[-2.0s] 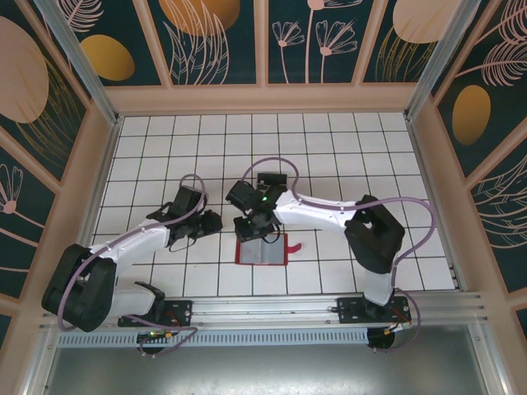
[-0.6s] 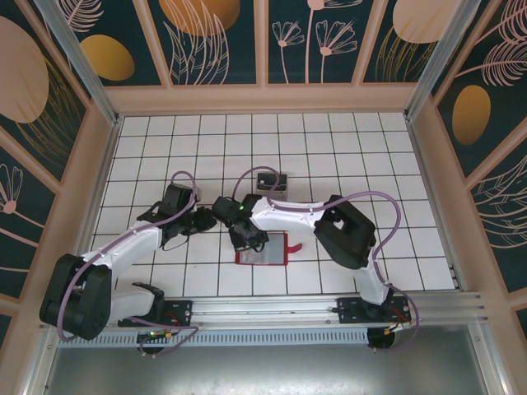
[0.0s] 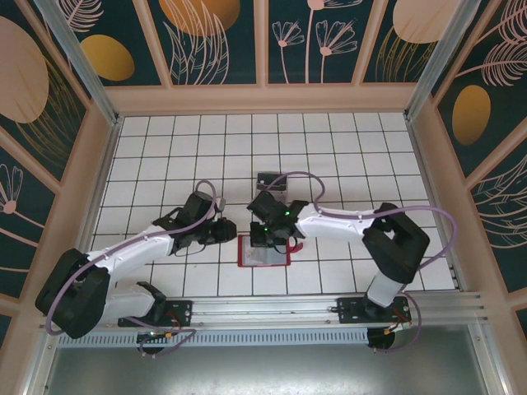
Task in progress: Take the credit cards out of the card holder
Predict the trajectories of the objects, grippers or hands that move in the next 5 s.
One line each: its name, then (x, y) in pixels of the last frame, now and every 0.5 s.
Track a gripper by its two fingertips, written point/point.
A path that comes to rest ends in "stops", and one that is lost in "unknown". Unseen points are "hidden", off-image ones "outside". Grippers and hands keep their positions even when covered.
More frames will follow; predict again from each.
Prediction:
robot's left gripper: (231, 233)/(236, 232) (249, 244)/(253, 243) (265, 244)/(270, 244) (275, 251)/(280, 251) (275, 242)/(280, 242) (264, 233)/(270, 233) (242, 229)/(248, 229) (237, 233)/(243, 232) (240, 242)/(245, 241) (242, 249)/(247, 248) (242, 249)/(247, 248)
robot's right gripper: (256, 242)/(257, 242) (258, 242)/(260, 242) (276, 230)/(283, 232) (285, 227)/(292, 230) (283, 227)/(290, 229) (271, 221)/(279, 222) (252, 228)/(260, 228) (249, 232)/(256, 232) (259, 246)/(265, 247) (257, 249)/(262, 249) (261, 248)/(267, 249)

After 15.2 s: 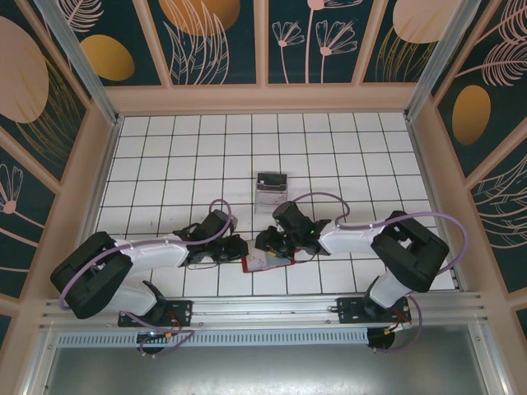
pale pink credit card: (256, 254) (261, 255) (265, 255) stops
robot's right gripper: (257, 246)/(265, 249) (260, 243)/(268, 246) (265, 249)/(274, 251) (266, 249)/(275, 251) (266, 249)/(275, 252) (265, 251)/(273, 253) (261, 250)/(268, 253) (262, 248)/(267, 251) (265, 245)/(267, 246) (272, 249)/(276, 251) (272, 250)/(275, 252)

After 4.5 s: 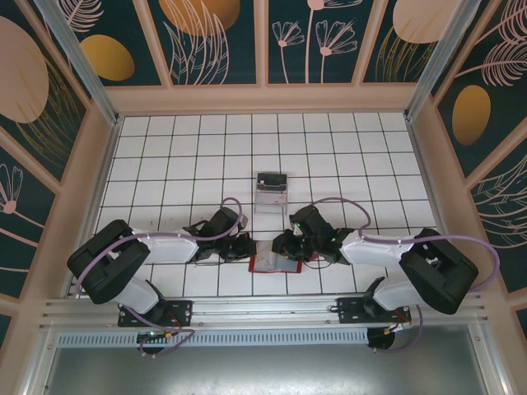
red card holder: (276, 256) (275, 256) (275, 256) (276, 256) (270, 255) (260, 255) (256, 255) (253, 255) stops
pale pink credit card: (267, 255) (266, 255) (266, 255) (271, 254) (277, 233) (273, 203) (271, 196) stops
robot's left gripper: (254, 253)/(256, 253) (254, 253)/(256, 253) (254, 253)/(256, 253) (254, 253)/(256, 253) (248, 252)/(250, 251) (237, 248)/(242, 247) (233, 248)/(239, 247) (232, 247)/(239, 246) (229, 249)/(236, 248) stops
robot's right gripper: (272, 249)/(276, 251) (272, 250)/(275, 252) (273, 250)/(273, 250) (279, 250)/(279, 250) (285, 235)/(286, 235) (276, 198)/(276, 198) (274, 193)/(274, 192) (273, 195)/(273, 195) (273, 198)/(274, 192) (267, 184)/(269, 178) (271, 220)/(272, 216)

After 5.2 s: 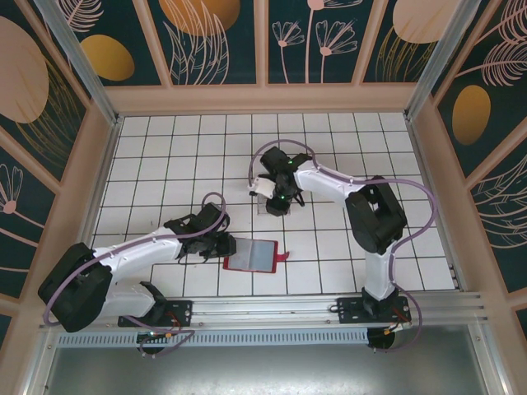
robot's left gripper: (227, 250)/(233, 249) (228, 252)/(235, 251) (235, 252)/(243, 251) (238, 251)/(248, 250) (246, 250)/(255, 250) (254, 253)/(257, 253) (255, 254)/(257, 254) (255, 255)/(256, 255) (254, 255)/(256, 255) (244, 250)/(247, 250) (246, 251)/(250, 251)
robot's right gripper: (273, 211)/(275, 208) (271, 195)/(273, 191) (272, 211)/(275, 207) (277, 213)/(281, 209) (281, 220)/(286, 219) (270, 240)/(274, 241) (263, 245)/(270, 247) stops

